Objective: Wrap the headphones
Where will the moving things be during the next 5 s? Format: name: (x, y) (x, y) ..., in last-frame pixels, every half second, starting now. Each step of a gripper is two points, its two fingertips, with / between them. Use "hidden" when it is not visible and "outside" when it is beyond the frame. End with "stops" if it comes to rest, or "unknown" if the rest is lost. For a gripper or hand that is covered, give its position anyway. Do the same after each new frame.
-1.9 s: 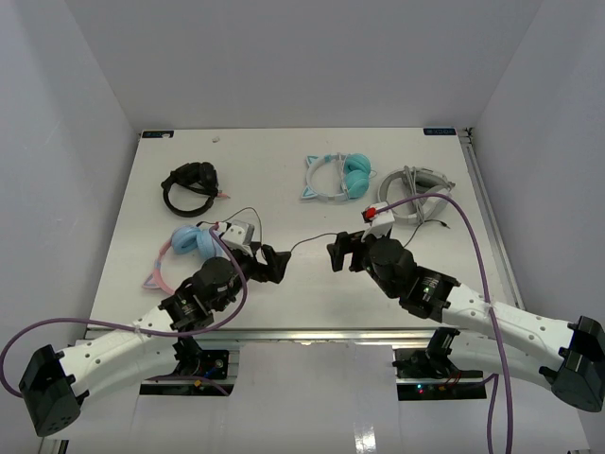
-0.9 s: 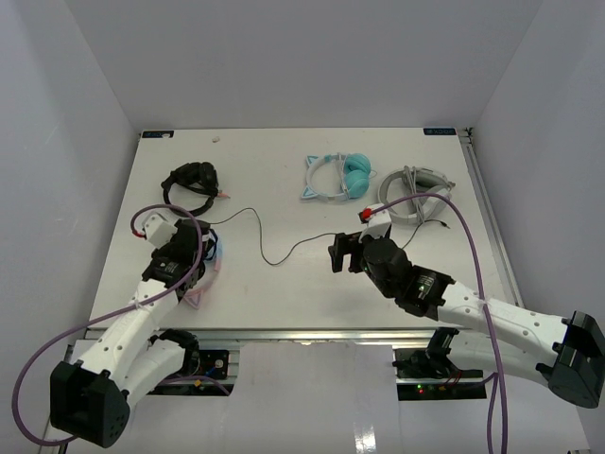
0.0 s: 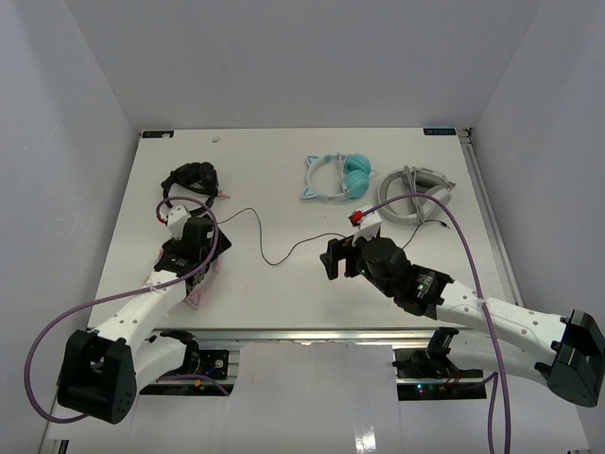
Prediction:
pink and blue cat-ear headphones: (188, 259) (188, 259) (209, 262) (242, 266) (246, 266) (247, 266) (247, 266) (247, 266) (250, 252) (254, 237) (258, 191)
robot's left gripper: (195, 255)/(220, 239) (199, 253)/(224, 241) (228, 252)/(244, 249) (262, 263)/(279, 266) (243, 243)/(272, 239) (203, 289)/(218, 271) (204, 299)/(217, 279) (208, 299)/(220, 283) (213, 288)/(213, 288) (216, 262)/(217, 261) (216, 201)/(217, 201)
robot's right gripper: (321, 256)/(348, 245) (321, 256)/(348, 244) (321, 255)/(348, 244) (322, 255)/(349, 243) (322, 255)/(349, 243) (321, 255)/(349, 243) (321, 255)/(348, 243) (321, 255)/(348, 243) (322, 255)/(349, 243) (319, 256)/(345, 242) (333, 244)/(358, 221)

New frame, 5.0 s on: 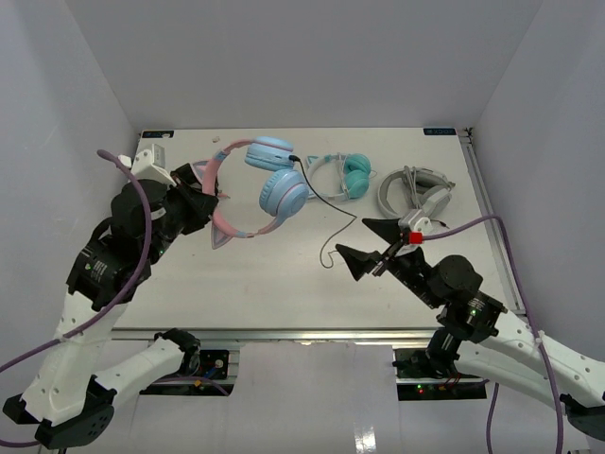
pink and blue cat-ear headphones: (258, 187) (255, 202) (252, 202) (251, 202) (253, 203) (254, 203) (275, 240) (281, 283) (286, 287) (291, 283) (296, 287)
robot's left gripper: (214, 198)/(215, 198) (210, 208)/(210, 208) (208, 210)/(209, 210) (210, 211)/(211, 210) (213, 212)/(213, 212) (214, 211)/(215, 211) (237, 226)/(238, 226) (257, 252)/(258, 253) (269, 259)/(269, 259) (275, 254)/(275, 254) (276, 272)/(277, 272)
robot's right gripper: (335, 244)/(360, 221) (316, 270)/(332, 236) (304, 281)/(316, 246) (295, 290)/(302, 257) (293, 288)/(299, 263) (294, 280)/(295, 275) (304, 272)/(304, 272) (308, 258)/(308, 258) (293, 244)/(293, 244) (287, 246)/(287, 246) (294, 207)/(294, 207)

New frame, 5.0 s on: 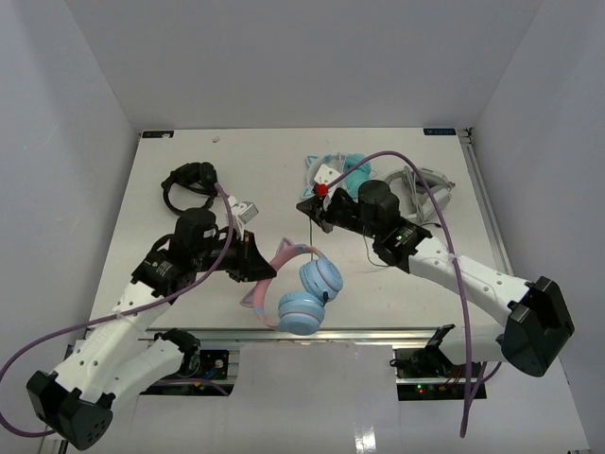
pink and blue cat-ear headphones: (297, 288) (295, 278) (292, 263) (287, 254) (281, 250) (277, 242) (272, 236) (265, 232) (264, 232) (259, 224) (259, 220)
robot's left gripper: (276, 272)/(276, 272) (263, 267)/(263, 268) (257, 259)/(258, 259) (245, 253)/(246, 253) (238, 252)/(238, 252) (230, 250)/(231, 249) (225, 245)/(225, 245) (216, 247)/(217, 247) (217, 248)/(218, 248) (214, 243)/(214, 243) (213, 240)/(213, 239)
robot's right gripper: (296, 206)/(296, 206) (308, 213)/(308, 213) (308, 231)/(308, 231) (303, 254)/(303, 254) (295, 263)/(295, 263) (296, 272)/(296, 272) (299, 276)/(299, 275) (294, 278)/(294, 278) (288, 285)/(288, 285) (291, 287)/(293, 283) (287, 282)/(290, 276)

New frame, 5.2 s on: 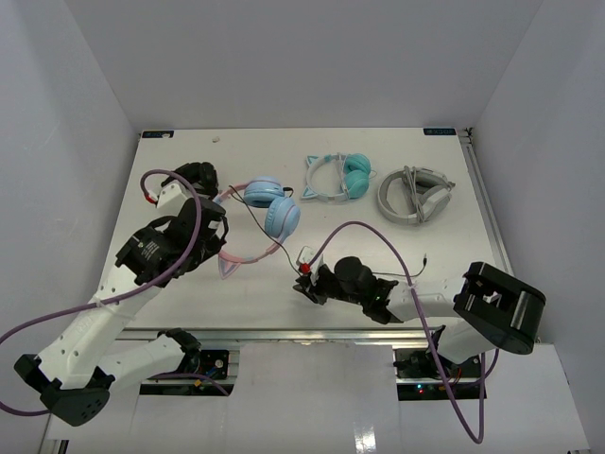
pink and blue cat-ear headphones: (259, 219) (261, 218) (276, 236) (293, 267) (294, 279) (293, 272) (294, 262) (292, 253) (288, 246) (284, 237) (282, 228)
robot's left gripper: (213, 240)/(214, 240) (219, 238)/(219, 238) (232, 241)/(232, 240) (264, 264)/(264, 264) (263, 262)/(263, 262) (256, 259)/(257, 259) (254, 251)/(254, 251) (248, 250)/(249, 250) (241, 246)/(241, 246) (235, 237)/(236, 236) (233, 236)/(234, 236)
robot's right gripper: (293, 286)/(295, 280) (297, 278)/(297, 277) (297, 278)/(297, 278) (301, 236)/(301, 236) (306, 205)/(306, 205) (308, 218)/(309, 218) (304, 241)/(304, 241) (294, 251)/(294, 251) (292, 266)/(292, 266) (294, 280)/(295, 279) (302, 276)/(302, 275)

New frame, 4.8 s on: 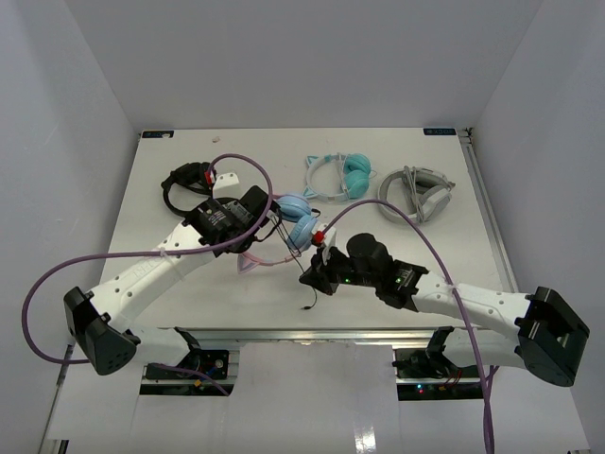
pink and blue cat-ear headphones: (282, 229) (284, 227) (295, 228) (299, 230) (302, 231) (303, 238) (307, 247) (311, 255) (311, 255) (305, 243) (305, 233)
robot's left gripper: (234, 236)/(234, 236) (234, 235)/(235, 235) (250, 238)/(250, 237) (255, 238)/(255, 238) (257, 239)/(258, 239) (261, 242)/(262, 241) (268, 249)/(269, 249) (272, 253)/(272, 253) (273, 253)/(274, 253) (262, 242)/(263, 242) (261, 238)/(262, 238)
robot's right gripper: (299, 280)/(300, 279) (305, 268)/(305, 267) (306, 262)/(308, 261) (308, 263)/(312, 259) (311, 260)/(314, 257) (314, 260)/(318, 258) (317, 257)/(320, 255) (320, 253)/(324, 251) (321, 255)/(325, 253) (329, 274)/(339, 268) (324, 300)/(332, 292)

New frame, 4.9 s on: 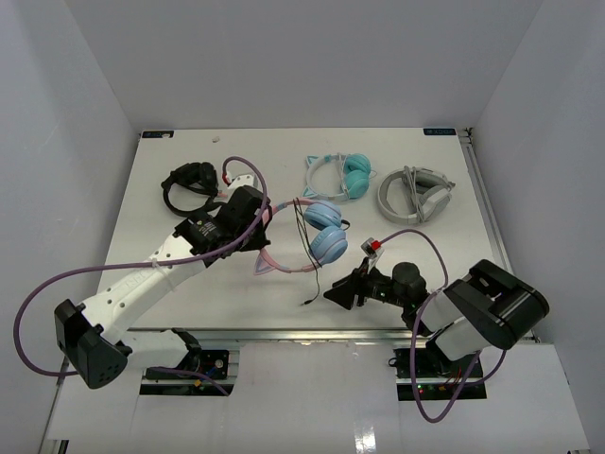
pink and blue cat-ear headphones: (305, 235) (304, 228) (301, 221) (302, 221) (303, 226) (308, 240) (308, 243) (310, 247) (319, 267) (322, 273) (318, 274)
robot's left gripper: (262, 238)/(262, 238) (260, 234)/(260, 234) (257, 228)/(257, 228) (257, 223)/(257, 223) (258, 231)/(259, 231) (267, 244)/(267, 244) (269, 248)/(269, 248) (269, 248)/(270, 248) (285, 263)/(285, 263) (295, 257)/(295, 258) (291, 246)/(292, 246)
robot's right gripper: (324, 292)/(332, 283) (323, 302)/(330, 295) (316, 294)/(321, 292) (308, 282)/(312, 281) (306, 278)/(310, 276) (309, 280)/(310, 279) (323, 281)/(323, 281) (327, 275)/(327, 274) (332, 255)/(333, 255) (340, 249)/(341, 249) (342, 261)/(343, 261)

